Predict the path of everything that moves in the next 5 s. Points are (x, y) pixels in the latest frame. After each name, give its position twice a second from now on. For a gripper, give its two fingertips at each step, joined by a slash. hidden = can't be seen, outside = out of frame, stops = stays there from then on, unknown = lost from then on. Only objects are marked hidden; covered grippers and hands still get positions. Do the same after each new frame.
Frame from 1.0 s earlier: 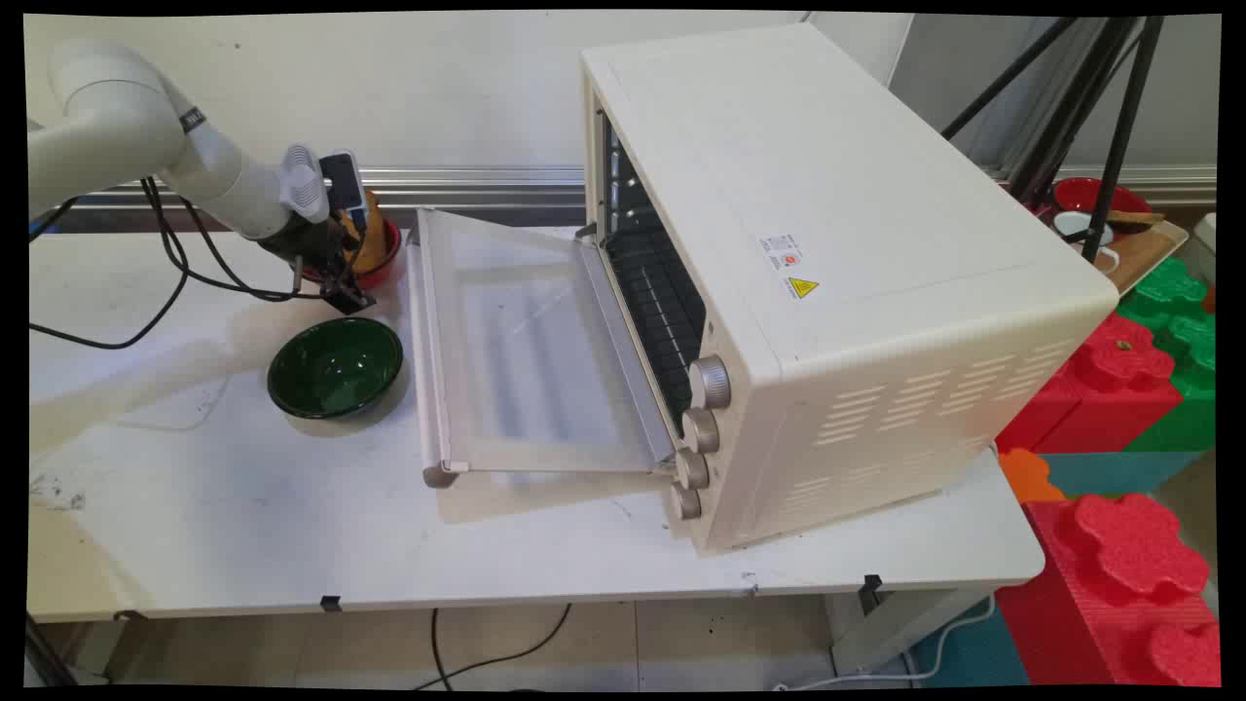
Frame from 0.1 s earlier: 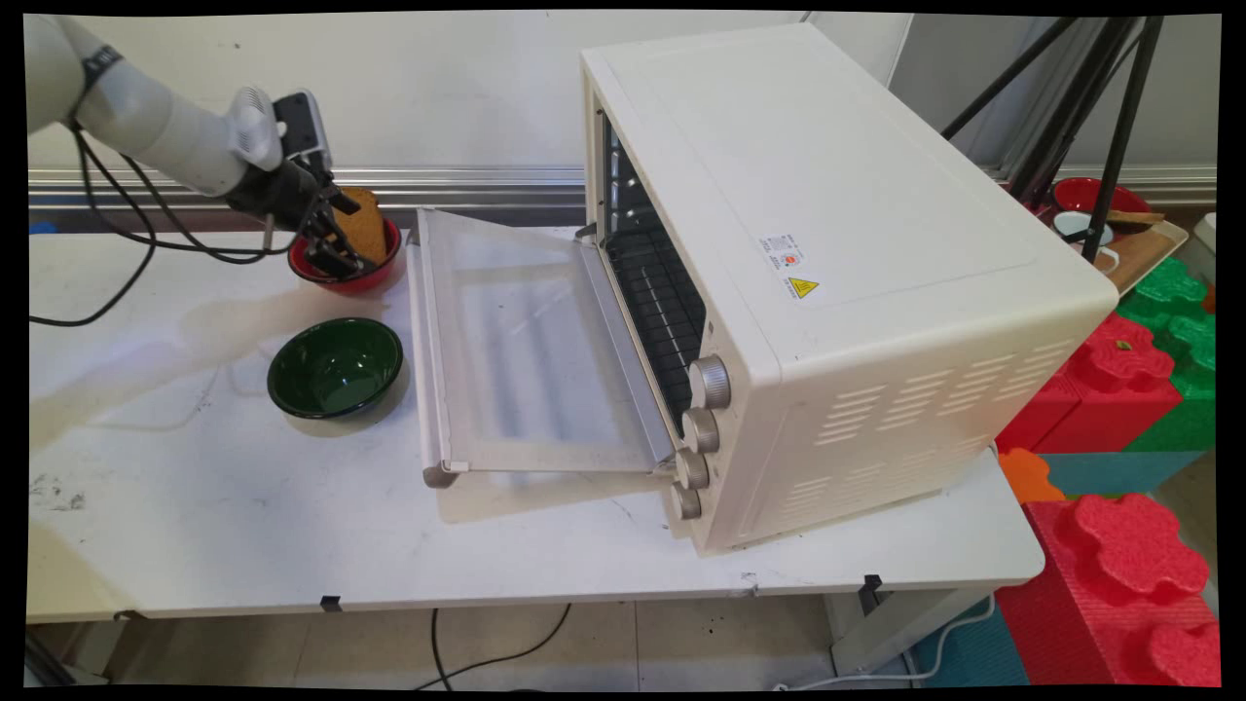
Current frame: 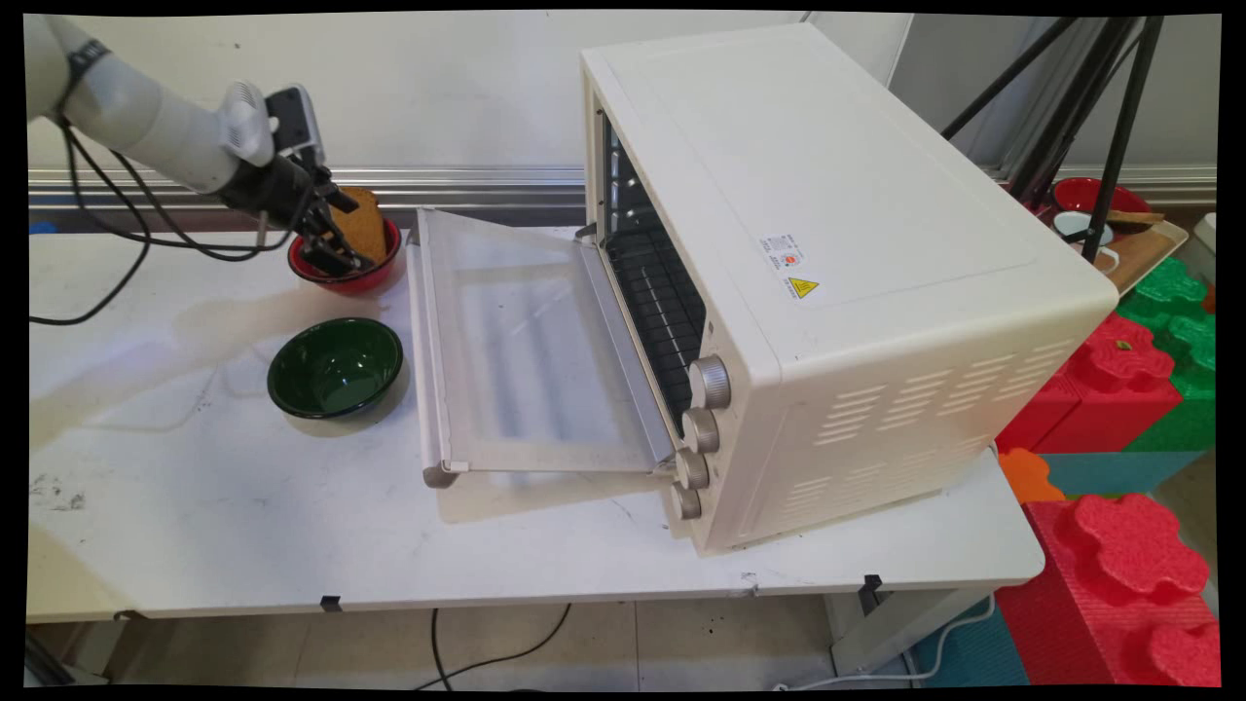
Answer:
glass oven door: (522, 343) (522, 343) (522, 343) (522, 343) (522, 343) (522, 343) (522, 343) (522, 343) (526, 339) (530, 328) (539, 313)
black robot gripper: (360, 265)/(354, 206) (335, 277)/(338, 219) (333, 289)/(332, 233) (336, 284)/(341, 260) (347, 282)/(350, 275) (358, 286)/(362, 278) (375, 293)/(379, 285) (397, 296)/(401, 288) (413, 292)/(417, 284) (419, 273)/(423, 265) (430, 247)/(434, 240)

